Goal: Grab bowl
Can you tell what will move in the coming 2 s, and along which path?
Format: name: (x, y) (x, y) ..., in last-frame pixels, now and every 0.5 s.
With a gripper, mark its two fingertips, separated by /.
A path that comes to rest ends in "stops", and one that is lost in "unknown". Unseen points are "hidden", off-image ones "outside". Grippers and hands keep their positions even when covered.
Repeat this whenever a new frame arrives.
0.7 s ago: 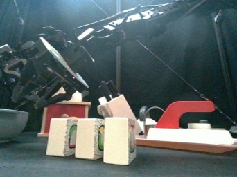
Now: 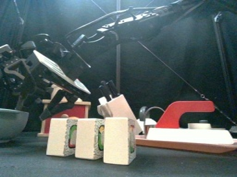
gray bowl: (8, 125) (8, 125) (11, 124) (14, 123) (16, 122)
black robot gripper: (17, 110)/(41, 119) (16, 112)/(39, 122) (21, 113)/(38, 121) (26, 115)/(36, 120) (29, 116)/(35, 120)

